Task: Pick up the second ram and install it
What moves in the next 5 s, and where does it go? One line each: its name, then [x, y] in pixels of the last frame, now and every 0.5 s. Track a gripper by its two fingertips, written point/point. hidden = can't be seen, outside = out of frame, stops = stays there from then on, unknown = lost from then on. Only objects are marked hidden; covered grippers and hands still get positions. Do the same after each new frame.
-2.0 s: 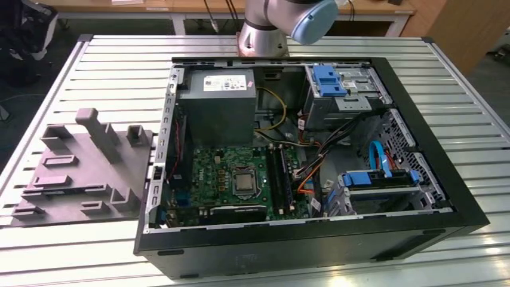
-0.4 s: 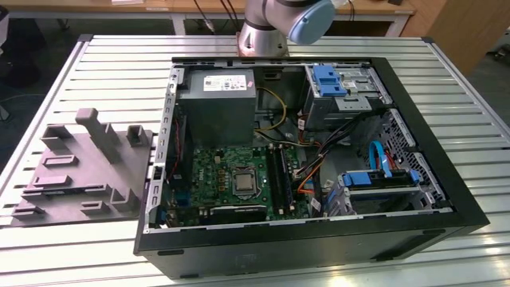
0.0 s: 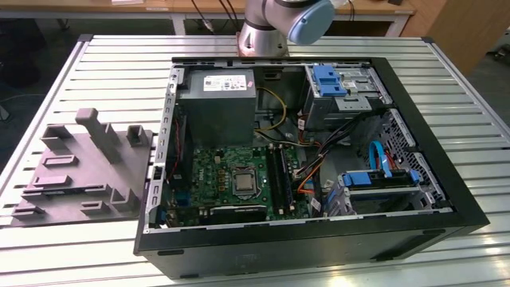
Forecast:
gripper: [0, 83]/[0, 83] outside outside [0, 83]/[0, 83] [2, 83]/[2, 83] [6, 83]/[6, 83] [8, 83]/[7, 83] [9, 83]/[8, 83] [13, 82]/[13, 82] stops

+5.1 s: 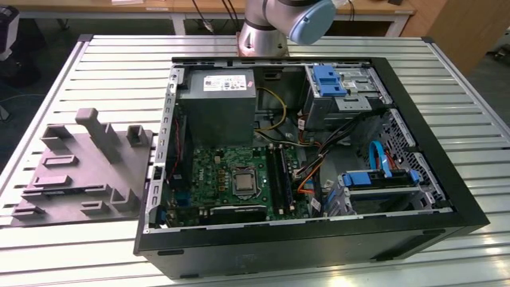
gripper: [17, 82]/[17, 82] [19, 82]/[19, 82] [19, 83]/[18, 83] [18, 84]/[18, 84] [17, 85]/[17, 85] [16, 88]/[16, 88] [14, 90]/[14, 90] [14, 90]/[14, 90] [13, 92]/[12, 92] [11, 96]/[10, 96] [9, 99]/[9, 99]

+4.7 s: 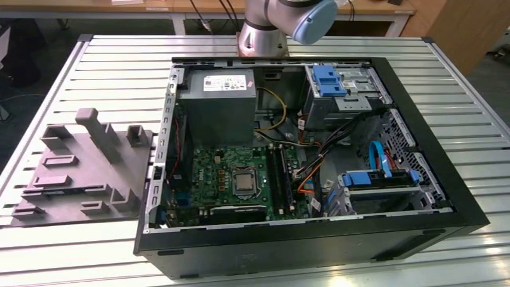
gripper: [10, 97]/[10, 97] [8, 100]/[8, 100] [8, 101]/[8, 101] [8, 102]/[7, 102] [6, 106]/[6, 106] [6, 110]/[6, 110] [7, 114]/[7, 114] [7, 118]/[7, 118] [8, 120]/[8, 120] stops

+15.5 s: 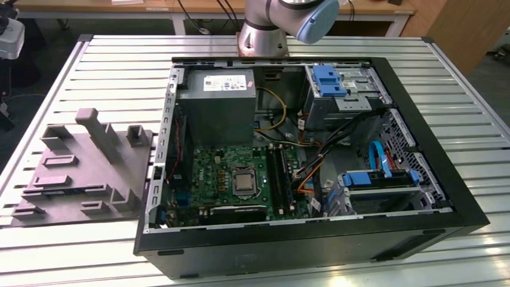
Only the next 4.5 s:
gripper: [13, 138]/[13, 138] [14, 139]/[14, 139] [14, 141]/[14, 141] [15, 142]/[15, 142] [16, 144]/[16, 144] [16, 144]/[16, 144] [18, 145]/[18, 145] [21, 148]/[21, 148] [24, 150]/[24, 150] [26, 152]/[26, 153]

